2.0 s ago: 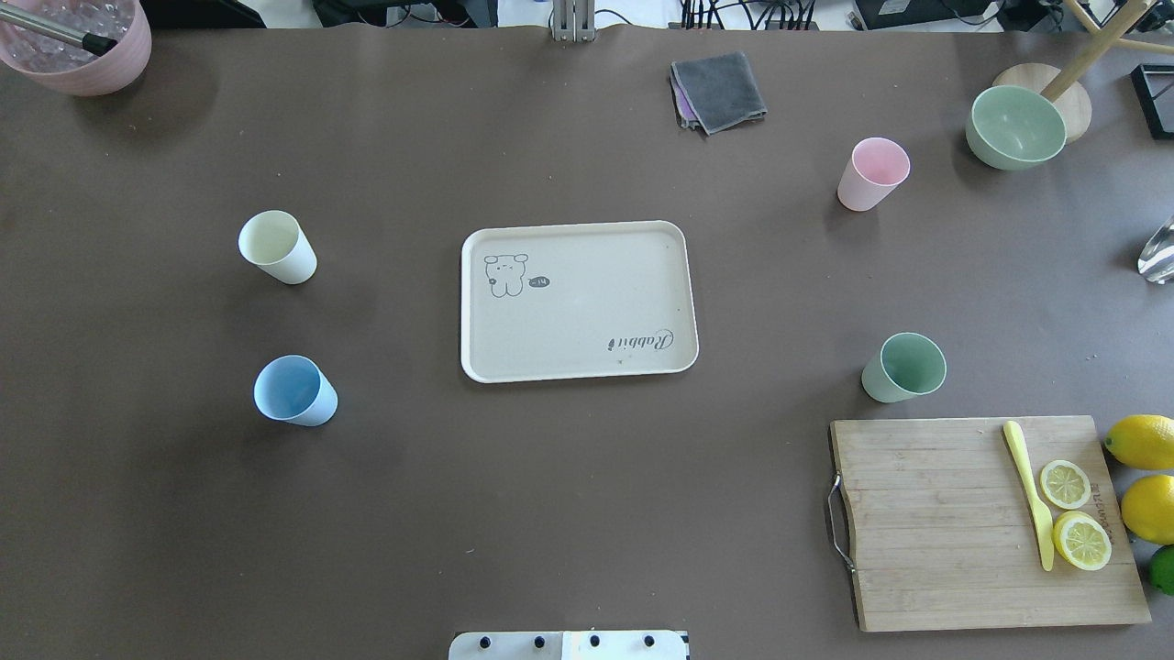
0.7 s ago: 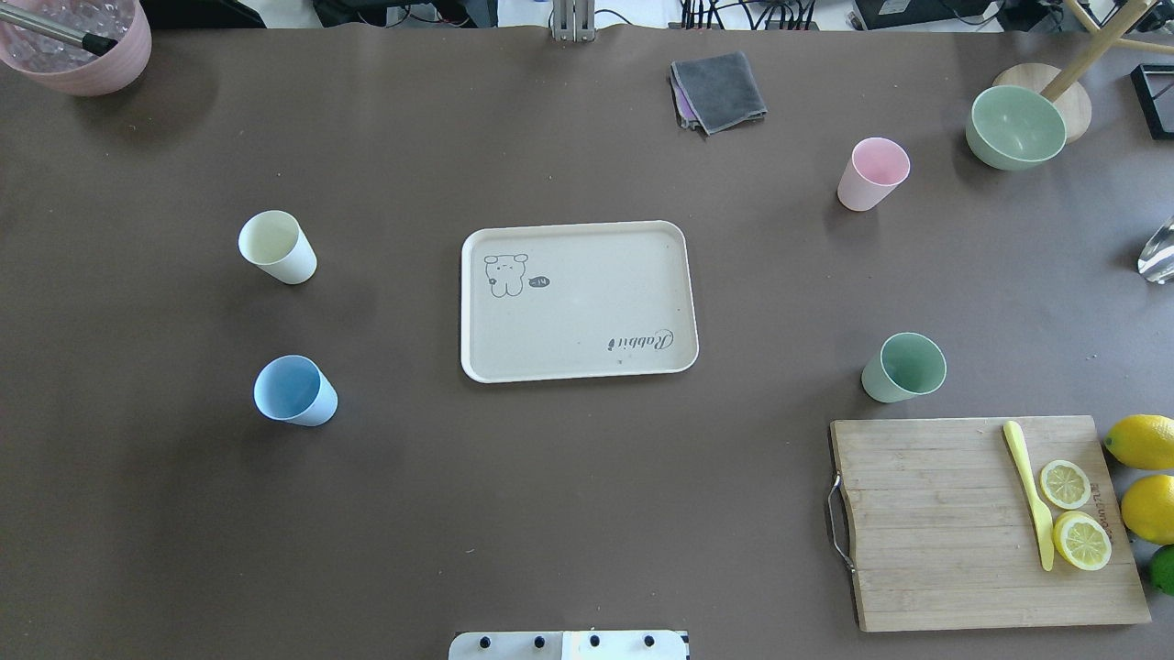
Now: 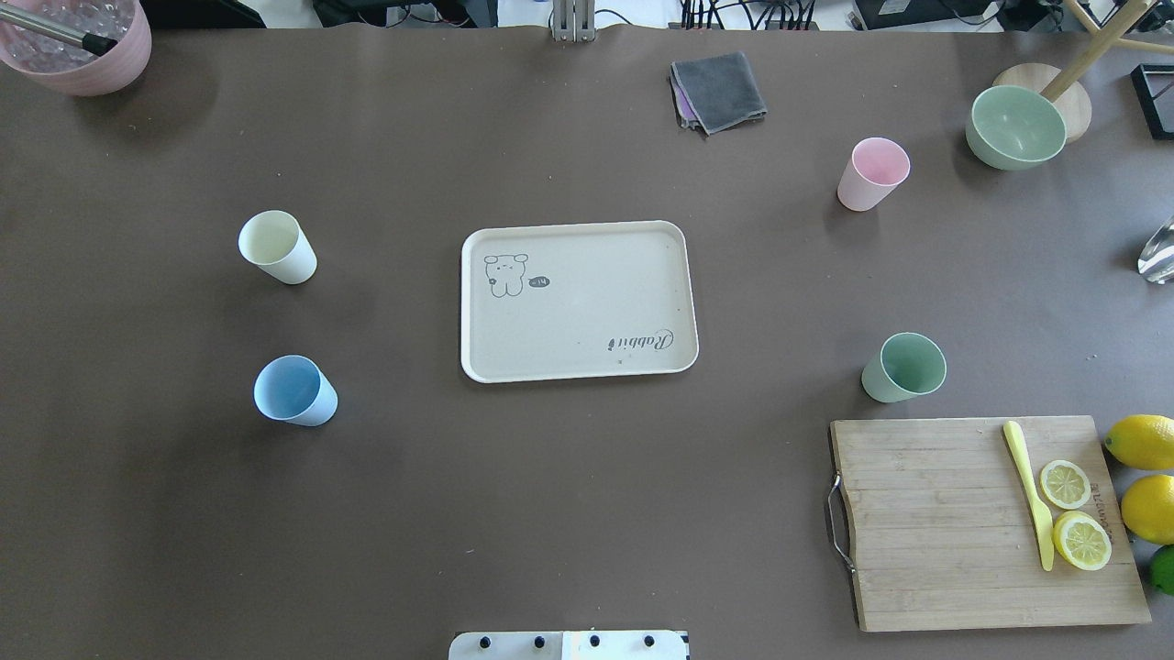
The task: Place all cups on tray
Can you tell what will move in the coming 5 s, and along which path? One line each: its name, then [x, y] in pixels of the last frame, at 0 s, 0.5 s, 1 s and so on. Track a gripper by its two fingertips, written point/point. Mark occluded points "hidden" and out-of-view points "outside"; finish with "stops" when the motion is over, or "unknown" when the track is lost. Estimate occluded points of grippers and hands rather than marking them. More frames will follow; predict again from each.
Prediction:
robot's left gripper: outside outside outside outside outside/[37, 188] [69, 214]/[132, 213] [82, 220]/[148, 218] [76, 228]/[143, 226] [74, 230]/[140, 228] stops
robot's right gripper: outside outside outside outside [1155, 219]/outside [1065, 242]/[1128, 240] [971, 274]/[1035, 276] [904, 324]/[969, 325] [918, 355]/[983, 355] [918, 370]/[974, 369] [924, 368]/[930, 368]

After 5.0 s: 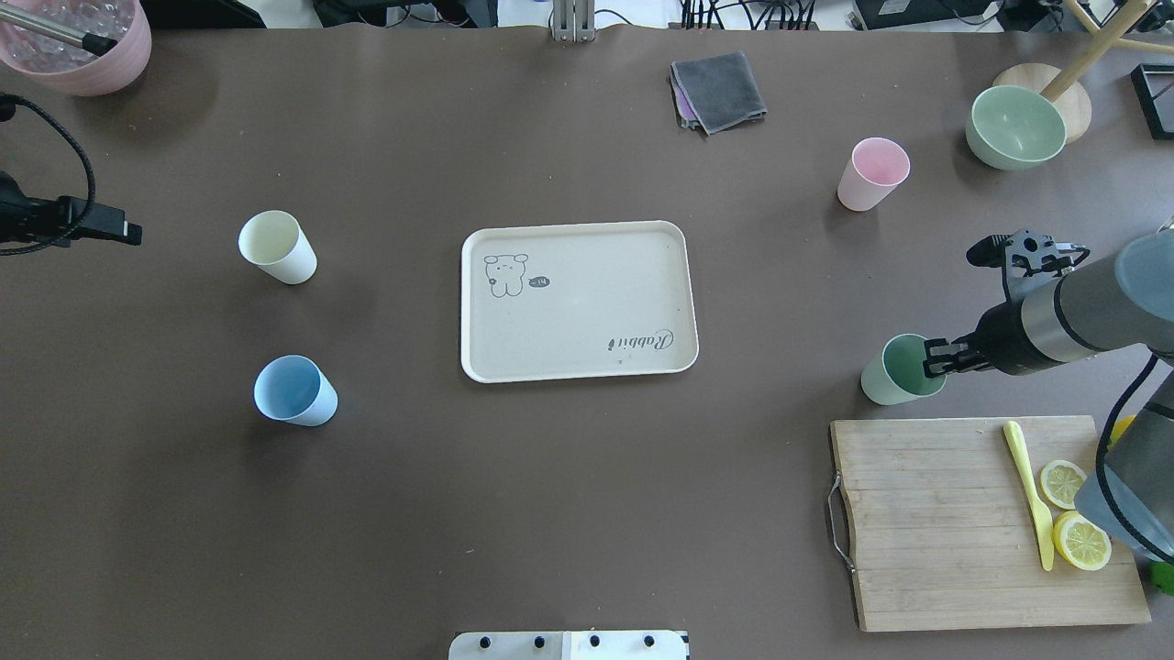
green cup: [903, 370] [894, 334] [852, 284] [796, 253] [756, 260] [718, 272] [684, 284] [660, 293] [650, 299] stops
blue cup: [295, 391] [295, 391] [295, 391] [295, 391] [297, 391] [298, 391] [295, 383] [283, 358] [291, 336] [322, 321] [396, 321]
robot's left gripper: [70, 238]/[136, 236] [77, 238]/[143, 237] [141, 285]/[205, 283] [214, 352]/[277, 352] [231, 371]/[289, 373] [246, 390]/[297, 393] [277, 392]/[283, 392] [258, 360]/[260, 360] [261, 340]/[263, 340] [288, 321]/[290, 320] [366, 298]/[368, 298]
robot's right gripper: [924, 369]/[932, 368] [924, 334]/[926, 334] [880, 287]/[882, 287] [823, 255]/[825, 255] [769, 252]/[771, 252] [735, 268]/[738, 269] [713, 290]/[715, 290] [684, 301]/[687, 301] [671, 298]/[673, 298] [658, 297]/[695, 300] [675, 233]/[745, 247]

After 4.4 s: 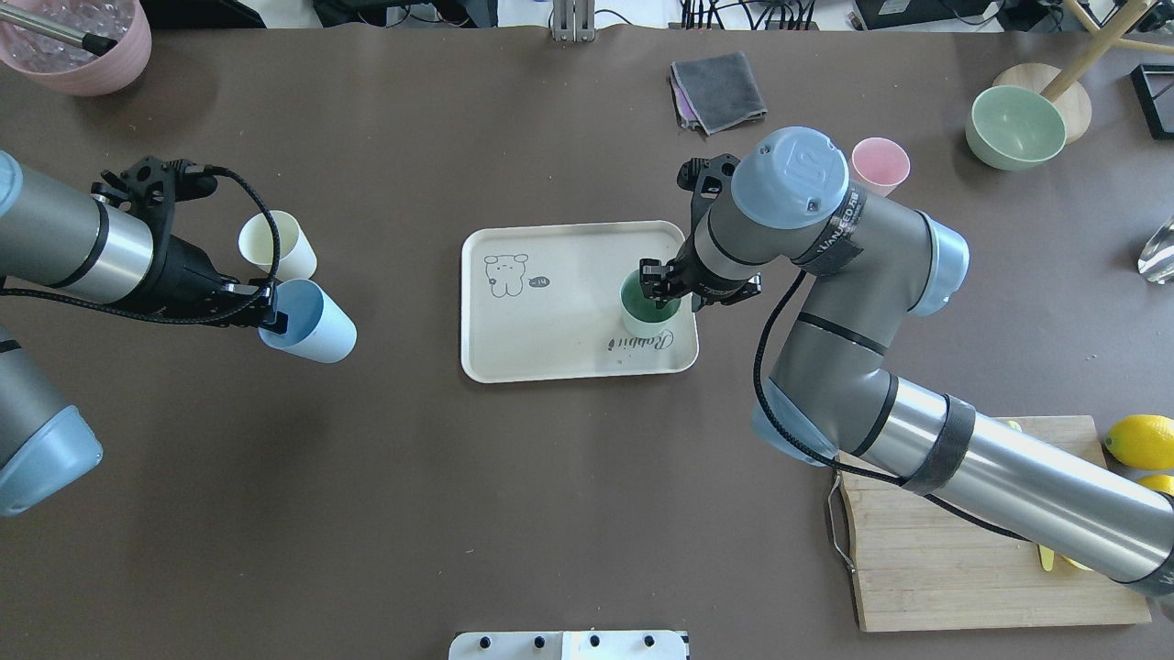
blue cup: [308, 321] [382, 321] [456, 321] [497, 321] [506, 317] stops
pink cup: [873, 174] [873, 174] [873, 174] [873, 174] [873, 174] [873, 174] [873, 174] [873, 174] [877, 178] [870, 171] [823, 160]
robot's left gripper: [282, 324]/[284, 324] [346, 296]/[348, 296] [445, 321]/[448, 321] [471, 326]/[473, 326] [481, 319]/[483, 318] [474, 311]/[493, 309] [445, 297]/[513, 290] [398, 259]/[473, 255] [282, 186]/[358, 187] [132, 124]/[208, 139] [74, 130]/[148, 153]
robot's right gripper: [663, 299]/[688, 302] [665, 247]/[734, 260] [732, 182]/[804, 198] [818, 144]/[892, 156] [856, 143]/[927, 154] [875, 144]/[943, 153] [890, 155]/[956, 161] [884, 170]/[946, 175] [889, 187]/[912, 188] [891, 175]/[894, 175] [873, 148]/[876, 148]

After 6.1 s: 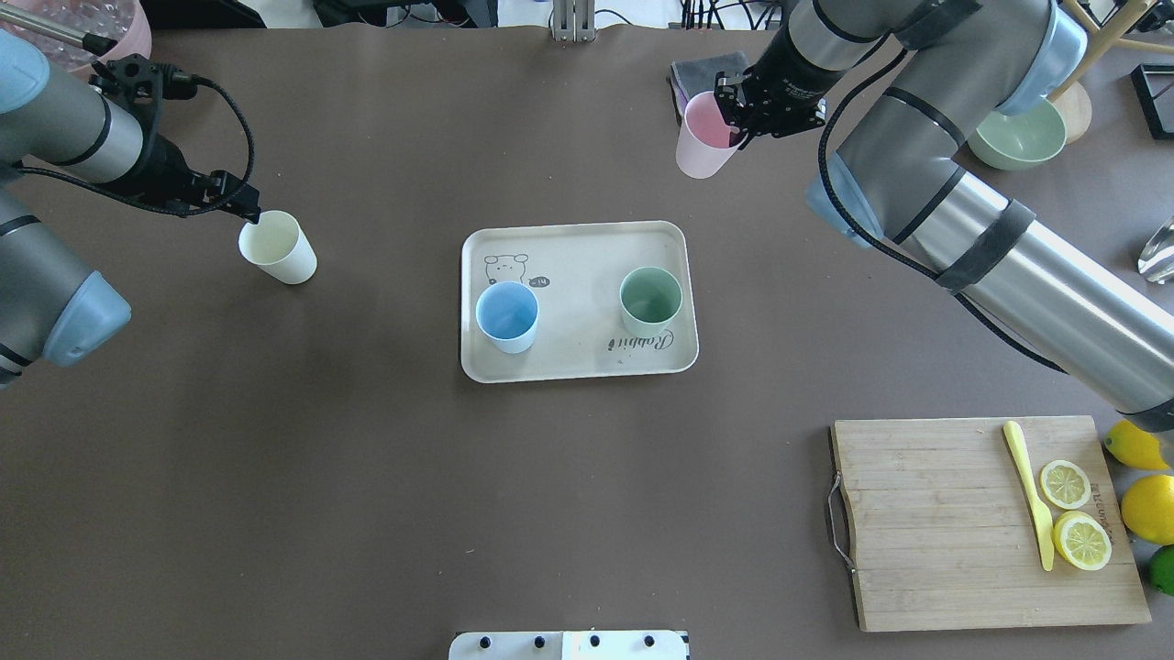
pink cup: [710, 134] [682, 151] [660, 174] [647, 196] [647, 212] [649, 223] [646, 232] stops
cream cup: [277, 247] [277, 247] [277, 247] [283, 233] [297, 169] [336, 148] [392, 167] [442, 194] [485, 228] [508, 246] [507, 248]
robot's left gripper: [188, 210]/[254, 217] [203, 217]/[265, 224] [223, 236]/[273, 242] [258, 232]/[261, 233] [267, 159]/[269, 160] [309, 144]/[311, 144] [363, 159]/[365, 159] [421, 194]/[423, 193] [475, 235]/[477, 235] [483, 247]/[485, 247] [460, 221]/[512, 218]
robot's right gripper: [733, 141]/[736, 142] [704, 152]/[707, 153] [684, 180]/[687, 180] [671, 200]/[673, 201] [670, 218]/[673, 219] [671, 229]/[674, 229] [658, 235]/[674, 238] [647, 189]/[709, 201] [698, 138]/[764, 154] [778, 113]/[846, 130] [845, 98]/[914, 113]

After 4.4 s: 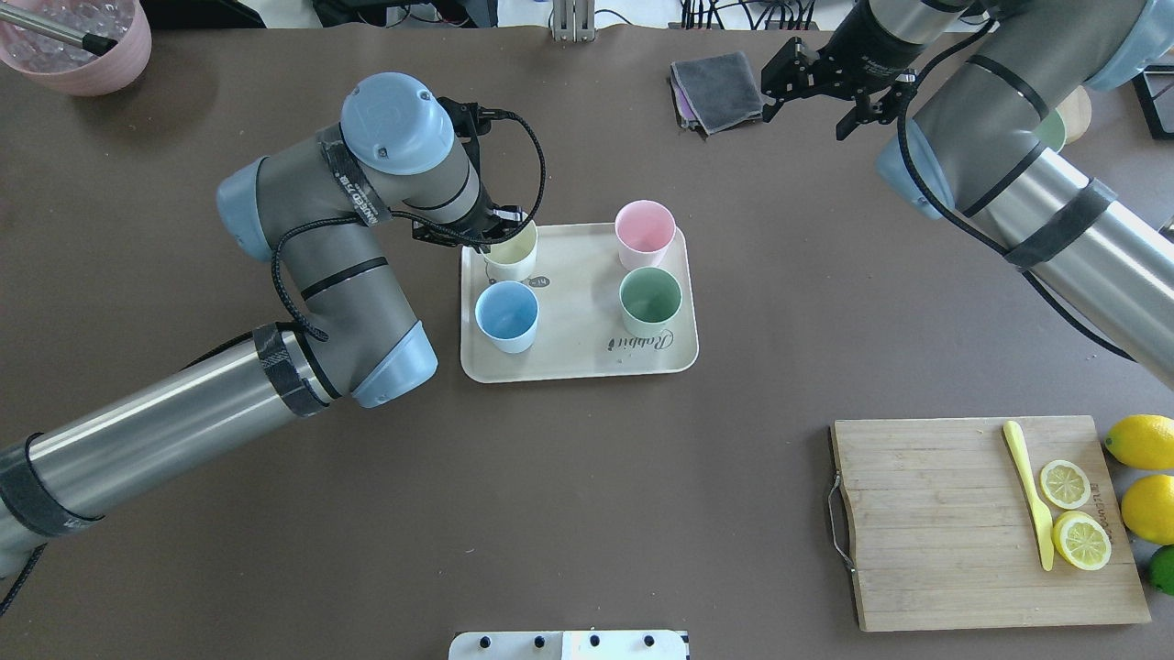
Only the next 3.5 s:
robot's left gripper: [482, 246]/[484, 246] [473, 234]/[512, 232] [356, 177]/[433, 180] [183, 153]/[265, 163] [87, 150]/[169, 165] outside outside outside
robot's right gripper: [767, 117]/[834, 133] [828, 100]/[897, 116] [924, 96]/[994, 113] [1000, 134]/[1073, 150] [1111, 174]/outside outside outside outside

